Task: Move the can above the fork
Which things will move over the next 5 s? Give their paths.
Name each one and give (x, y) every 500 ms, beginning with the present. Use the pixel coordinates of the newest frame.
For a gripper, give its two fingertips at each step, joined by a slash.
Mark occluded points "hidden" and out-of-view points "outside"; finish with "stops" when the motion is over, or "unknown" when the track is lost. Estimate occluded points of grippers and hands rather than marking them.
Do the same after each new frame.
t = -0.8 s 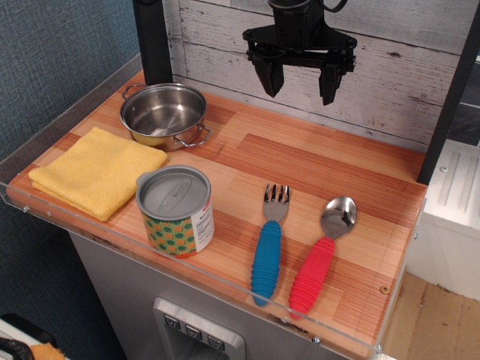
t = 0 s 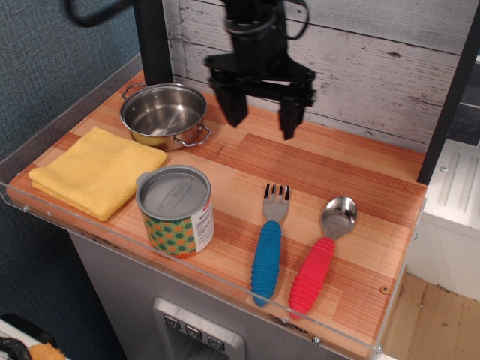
green and orange patterned can: (176, 211) (176, 211) (176, 211) (181, 206) (189, 196) (198, 186) (208, 175) (221, 161) (236, 153) (255, 146) (281, 138)
black robot gripper: (235, 126)/(288, 139) (175, 158)/(224, 180) (121, 192)/(169, 223) (109, 203)/(154, 237) (126, 199)/(166, 232) (142, 195)/(178, 226) (158, 186)/(191, 217) (174, 172)/(205, 202) (189, 162)/(220, 191) (209, 152)/(240, 181) (235, 142)/(267, 171)

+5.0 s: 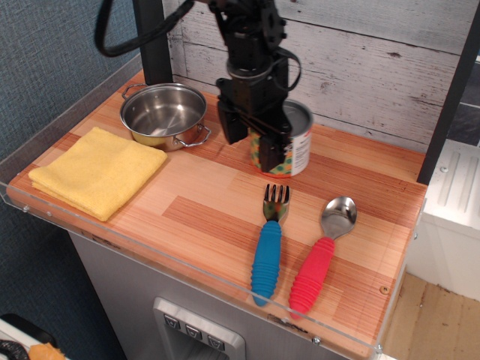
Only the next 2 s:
green and orange patterned can: (281, 138) (297, 131) (307, 128) stops
black robot gripper: (235, 142)/(267, 171) (252, 134)/(285, 162) (258, 128)/(295, 155) (250, 129)/(293, 154) (241, 129)/(291, 153)

